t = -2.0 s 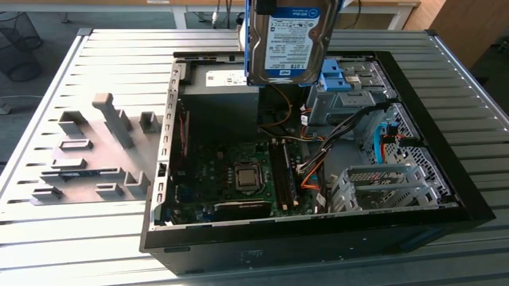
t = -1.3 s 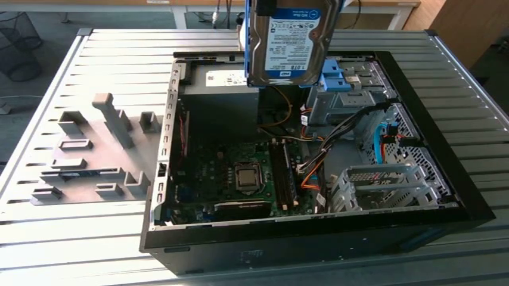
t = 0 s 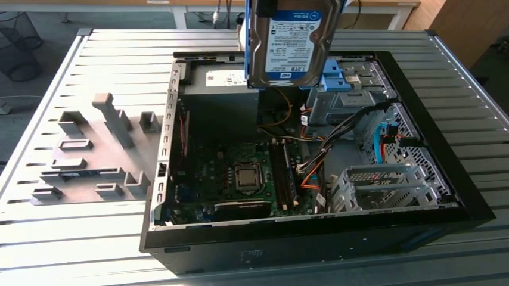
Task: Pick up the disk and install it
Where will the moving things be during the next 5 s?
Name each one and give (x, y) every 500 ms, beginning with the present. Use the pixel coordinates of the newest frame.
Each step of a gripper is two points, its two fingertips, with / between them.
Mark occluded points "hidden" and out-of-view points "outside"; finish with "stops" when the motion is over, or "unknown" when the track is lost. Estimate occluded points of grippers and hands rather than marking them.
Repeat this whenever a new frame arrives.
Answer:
hard disk in blue caddy: (292, 32) (294, 39) (295, 44) (297, 48) (297, 48) (297, 48) (297, 48) (298, 53) (301, 60) (310, 66) (325, 68)
gripper: (268, 5)/(270, 17) (269, 11)/(272, 23) (271, 19)/(273, 32) (271, 21)/(274, 34) (271, 21)/(274, 34) (271, 21)/(274, 34) (271, 21)/(274, 34) (272, 24)/(275, 37) (274, 32)/(277, 47) (281, 37)/(285, 51) (298, 39)/(302, 54)

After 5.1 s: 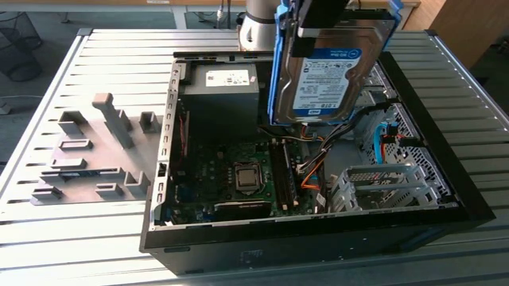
hard disk in blue caddy: (328, 68) (330, 74) (332, 80) (334, 85) (336, 91) (345, 95) (358, 98) (369, 104) (373, 111) (383, 115) (398, 118)
gripper: (300, 39)/(305, 54) (304, 48)/(308, 64) (307, 61)/(312, 78) (307, 63)/(313, 81) (307, 64)/(313, 81) (310, 66)/(316, 84) (335, 69)/(342, 87) (340, 77)/(347, 95) (343, 86)/(351, 104) (353, 88)/(361, 106) (370, 92)/(379, 110)

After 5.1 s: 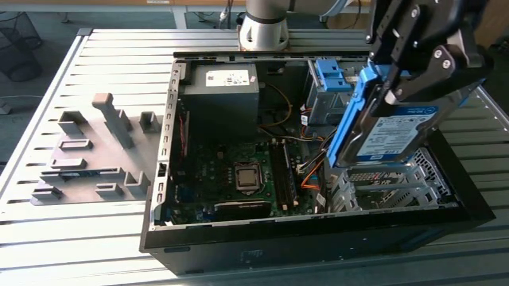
hard disk in blue caddy: (402, 118) (409, 120) (414, 122) (420, 126) (423, 129) (423, 132) (423, 135) (423, 138) (421, 141) (420, 144) (418, 147)
gripper: (373, 92)/(382, 110) (382, 93)/(392, 111) (388, 96)/(398, 114) (395, 99)/(405, 117) (398, 104)/(408, 122) (399, 108)/(409, 126) (400, 112)/(410, 130) (399, 114)/(409, 132) (397, 117)/(407, 135) (396, 120)/(405, 138) (395, 122)/(404, 140)

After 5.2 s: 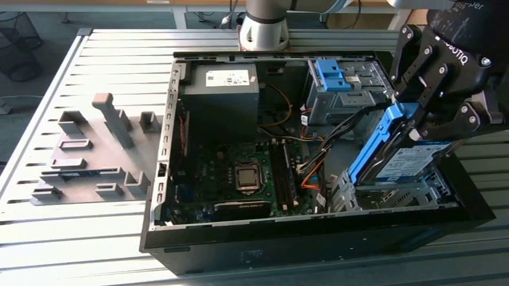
hard disk in blue caddy: (418, 148) (401, 164) (385, 180) (375, 189) stops
gripper: (394, 123)/(403, 141) (394, 123)/(403, 141) (393, 122)/(404, 144) (390, 127)/(401, 150) (389, 138)/(394, 150) (389, 148)/(389, 149) (387, 152)/(387, 153) (384, 156)/(384, 157) (382, 158)/(382, 159) stops

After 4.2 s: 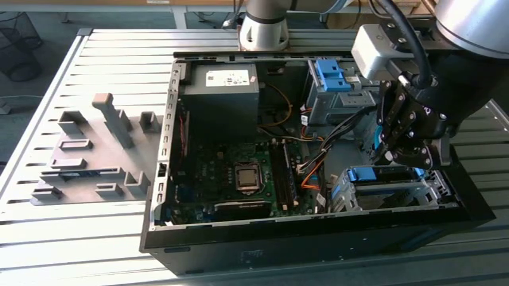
gripper: (382, 158)/(382, 159) (381, 159)/(382, 160) (379, 162)/(379, 163) (378, 162)/(379, 163) (378, 162)/(379, 163) (379, 162)/(379, 163) (386, 162)/(386, 163) (401, 161)/(401, 162) (411, 160)/(412, 162) (412, 156)/(413, 157) (409, 147)/(410, 148)

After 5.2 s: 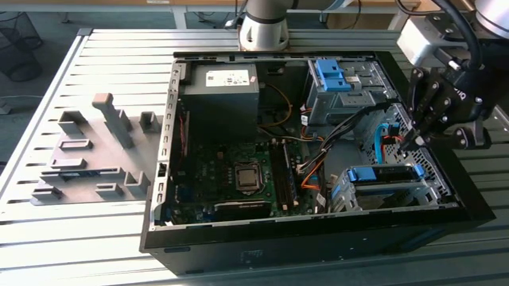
gripper: (410, 144)/(410, 145) (412, 139)/(413, 143) (409, 135)/(414, 144) (407, 133)/(411, 142) (405, 136)/(409, 144) (404, 138)/(408, 146) (403, 139)/(408, 147) (404, 141)/(406, 145) (403, 143)/(405, 146) (402, 146)/(403, 150) (400, 148)/(402, 151)

